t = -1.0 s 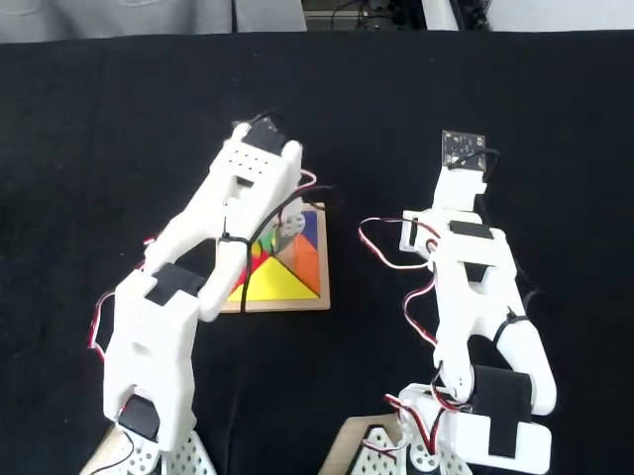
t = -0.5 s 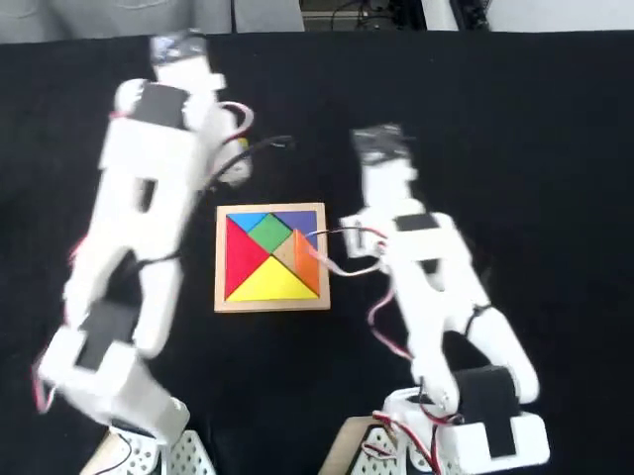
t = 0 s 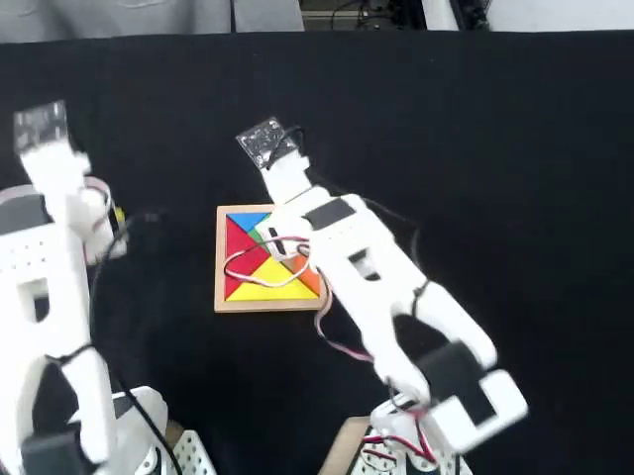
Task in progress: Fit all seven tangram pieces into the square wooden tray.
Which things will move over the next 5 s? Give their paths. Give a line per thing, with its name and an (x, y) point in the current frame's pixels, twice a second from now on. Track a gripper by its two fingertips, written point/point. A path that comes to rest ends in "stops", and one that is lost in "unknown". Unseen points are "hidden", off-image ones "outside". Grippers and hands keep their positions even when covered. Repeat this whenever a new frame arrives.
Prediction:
left gripper: (84, 228)/(118, 217) (104, 279)/(135, 265) (106, 281)/(137, 267) (110, 275)/(142, 263) (107, 218)/(144, 208) (83, 145)/(129, 139) (96, 153)/(139, 148) (133, 201)/(168, 197) (138, 227)/(171, 223) (142, 235)/(174, 229) (154, 253)/(185, 250)
right gripper: (302, 256)/(309, 252) (313, 250)/(320, 246) (316, 244)/(323, 240) (319, 222)/(326, 218) (390, 181)/(405, 178) (430, 146)/(466, 135) (425, 154)/(455, 144) (422, 185)/(433, 183) (425, 197)/(435, 196) (411, 201)/(421, 199) (394, 237)/(404, 234)

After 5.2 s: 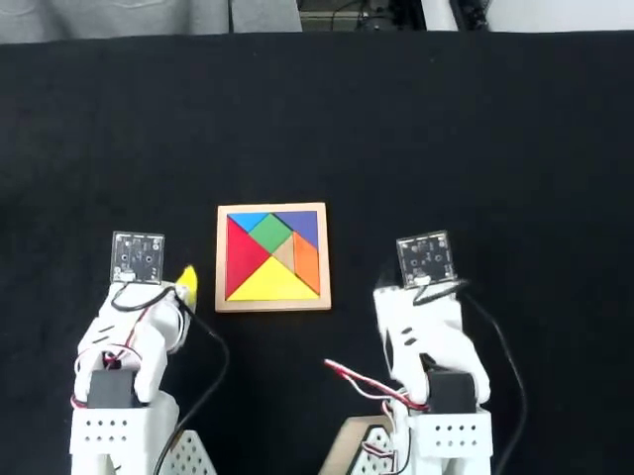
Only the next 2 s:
left gripper: (158, 267)/(190, 265) (163, 320)/(193, 318) stops
right gripper: (389, 259)/(399, 256) (398, 317)/(407, 314) stops

